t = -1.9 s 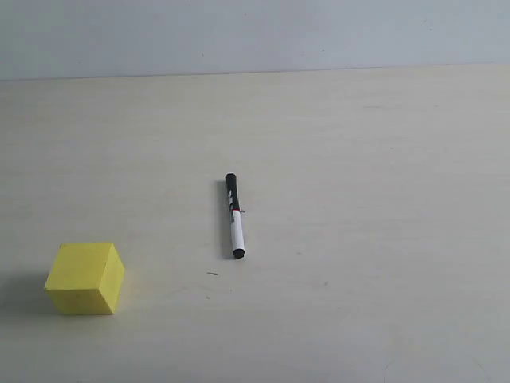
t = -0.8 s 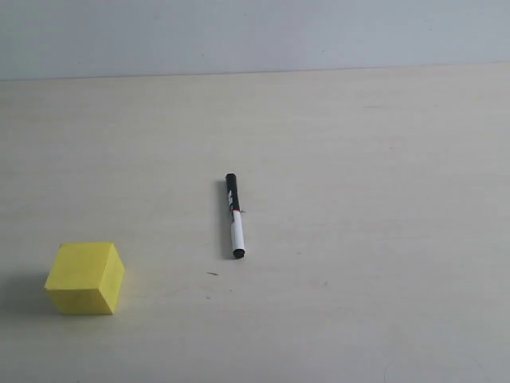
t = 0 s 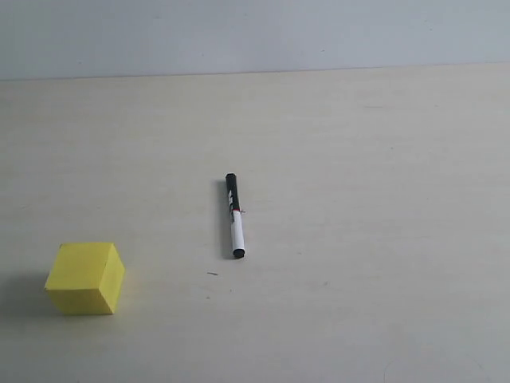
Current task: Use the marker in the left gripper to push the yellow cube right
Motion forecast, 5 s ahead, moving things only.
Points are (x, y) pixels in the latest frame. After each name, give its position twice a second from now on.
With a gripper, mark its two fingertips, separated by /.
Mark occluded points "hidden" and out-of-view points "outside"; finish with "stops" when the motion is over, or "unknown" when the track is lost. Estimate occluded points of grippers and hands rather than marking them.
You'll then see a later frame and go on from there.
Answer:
black and white marker: (235, 215) (235, 215) (235, 215) (235, 215) (235, 215) (235, 215) (235, 215) (235, 215) (229, 217) (209, 170) hidden
robot's left gripper: outside outside outside outside outside (132, 169)/(151, 169) (238, 202)/(256, 204) (216, 214)/(252, 219) (222, 232)/(238, 234) (214, 161)/(230, 166) outside

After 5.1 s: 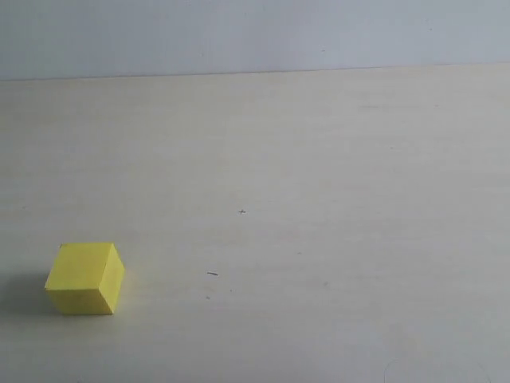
black and white marker: hidden hidden (8, 256) (8, 277) (9, 278) (10, 292) (19, 308) (78, 268) (79, 248) (115, 266) (121, 261)
yellow cube: (85, 278) (85, 278) (85, 278) (85, 278) (85, 278) (93, 278) (133, 277) (172, 264) (207, 254) (223, 259) (235, 260)
robot's left gripper: outside outside outside outside outside outside outside (60, 263)/(57, 280) (62, 234)/(61, 251) (82, 255)/(77, 272) (136, 241)/(134, 258)

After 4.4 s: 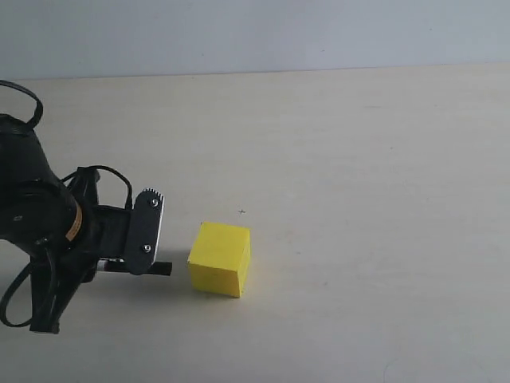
black and white marker: (114, 266) (120, 262) (126, 257) (133, 257) (143, 262) (151, 266) (211, 268) (254, 263) (252, 258) hidden hidden
yellow cube: (220, 259) (233, 260) (246, 261) (259, 262) (274, 261) (286, 261) (324, 260) (352, 259) (375, 256) (405, 259) (416, 259)
robot's left gripper: (94, 258)/(89, 276) (133, 244)/(131, 261) (100, 251)/(97, 269) (111, 251)/(109, 268) (129, 264)/(127, 281) (132, 262)/(131, 280) (182, 267)/(180, 285) (190, 266)/(189, 284) (229, 259)/(227, 276) (300, 264)/(298, 282) (286, 255)/(286, 273)

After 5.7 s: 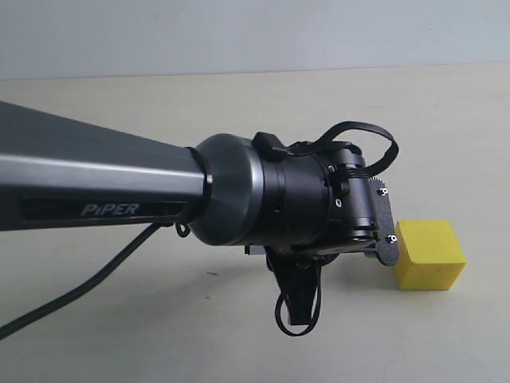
black and white marker: (306, 250) (275, 213) (241, 211) (237, 221) (232, 219) stops
robot's left gripper: (287, 243)/(288, 261) (249, 192)/(262, 203) (236, 220)/(254, 222) (230, 245)/(246, 246) (225, 240)/(240, 241) (222, 233)/(237, 233) (229, 234)/(244, 234) (229, 234)/(244, 234) (222, 235)/(252, 234) (219, 207)/(253, 209) (257, 170)/(257, 170)

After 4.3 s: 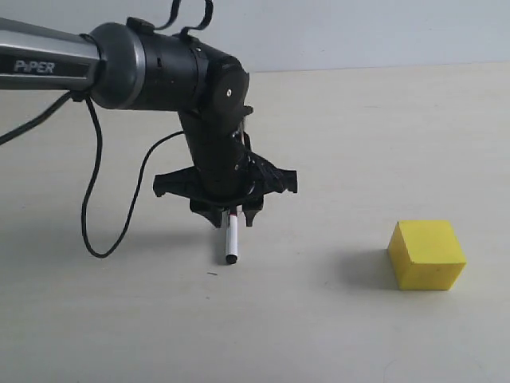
robot's left gripper: (220, 227)/(253, 227) (252, 188)/(254, 188) (212, 139)/(213, 140) (181, 113)/(181, 113) (180, 114)/(181, 114) (82, 91)/(82, 91) outside outside outside outside outside

